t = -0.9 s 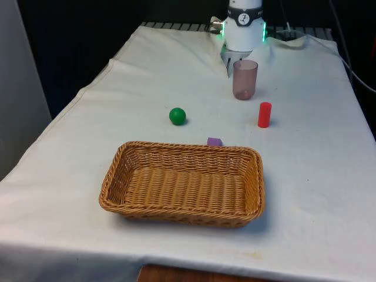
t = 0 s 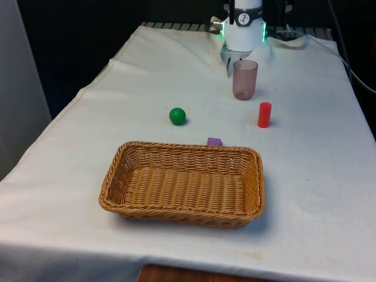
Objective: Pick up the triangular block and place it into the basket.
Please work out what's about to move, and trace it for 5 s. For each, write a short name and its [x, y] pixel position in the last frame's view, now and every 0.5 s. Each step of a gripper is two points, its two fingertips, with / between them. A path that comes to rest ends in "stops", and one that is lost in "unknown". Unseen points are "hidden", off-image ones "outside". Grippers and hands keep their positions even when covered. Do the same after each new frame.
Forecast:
purple triangular block: [214, 146] [214, 146] [214, 146] [214, 146] [214, 146] [214, 146] [214, 146] [214, 146] [214, 146] [211, 143] [209, 137]
black two-finger gripper: [231, 23]/[282, 25] [229, 46]/[278, 48] [220, 62]/[267, 65] [209, 81]/[254, 84] [200, 101]/[243, 105] [196, 113]/[237, 119] [194, 121]/[234, 127] [192, 129]/[232, 134] [190, 137]/[230, 141] [196, 138]/[223, 141] [201, 136]/[217, 137]

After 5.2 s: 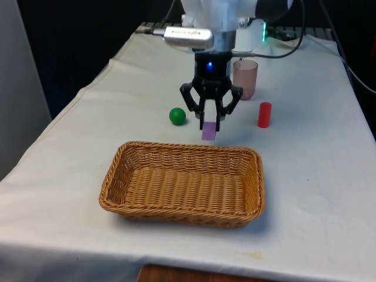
purple triangular block: [209, 131] [209, 115] [206, 107] [195, 123] [188, 147] [186, 169] [182, 174] [180, 179] [180, 184] stops
black two-finger gripper: [201, 129]/[217, 131] [201, 114]/[218, 115] [197, 106]/[216, 107] [187, 121]/[206, 124] [179, 146]/[199, 148] [178, 167]/[196, 169] [173, 170]/[205, 175] [169, 162]/[210, 169] [165, 150]/[214, 157] [169, 131]/[216, 137] [174, 121]/[219, 125]

